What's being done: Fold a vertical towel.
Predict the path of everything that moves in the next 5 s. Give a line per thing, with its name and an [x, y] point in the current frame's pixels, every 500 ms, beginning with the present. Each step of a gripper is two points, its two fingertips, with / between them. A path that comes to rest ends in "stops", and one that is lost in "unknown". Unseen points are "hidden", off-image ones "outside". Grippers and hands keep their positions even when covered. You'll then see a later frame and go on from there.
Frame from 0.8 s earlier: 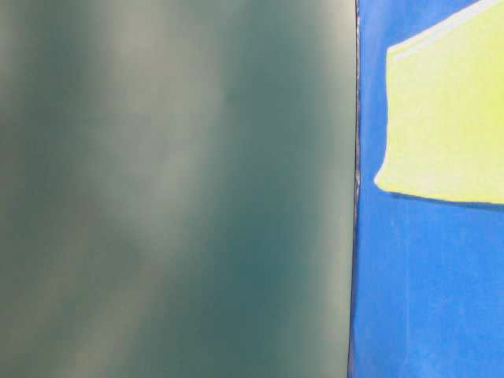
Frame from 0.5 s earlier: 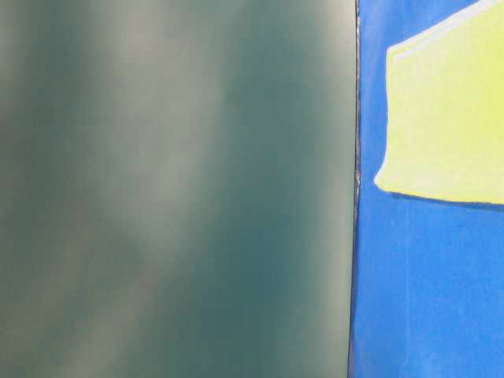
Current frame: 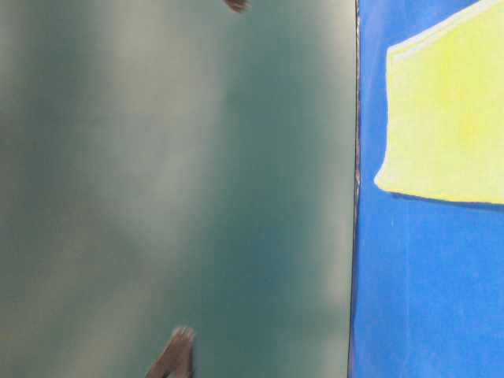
yellow towel: [450, 112] [450, 112] [450, 112] [450, 112] [444, 113] [438, 113] [421, 111] [403, 109] [427, 104] [460, 99] [461, 99]
left gripper: [189, 331]/[180, 329] [258, 276]/[251, 275] [327, 221]/[321, 222] [396, 167]/[391, 169] [382, 170]/[377, 171] [367, 172]/[363, 172] [338, 175]/[333, 175] [308, 177]/[303, 177] [362, 178]/[356, 178] [434, 179]/[427, 177] [471, 186]/[439, 186]
right gripper: [245, 8]/[239, 10] [296, 30]/[291, 30] [348, 52]/[343, 50] [398, 74]/[395, 69] [385, 74]/[381, 70] [370, 75]/[367, 71] [339, 61]/[336, 57] [308, 47]/[304, 44] [354, 32]/[350, 31] [417, 17]/[413, 17] outside

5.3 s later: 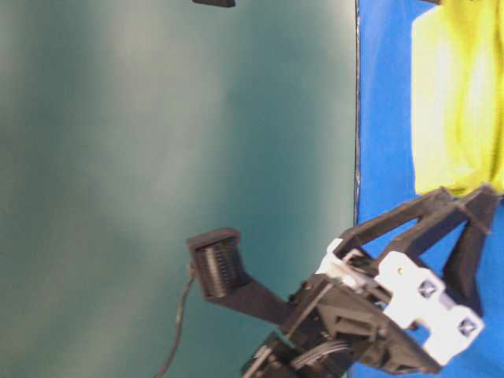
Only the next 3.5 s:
left gripper: [492, 190]/[446, 191] [322, 237]/[297, 231] [223, 265]/[211, 254] outside outside outside outside outside

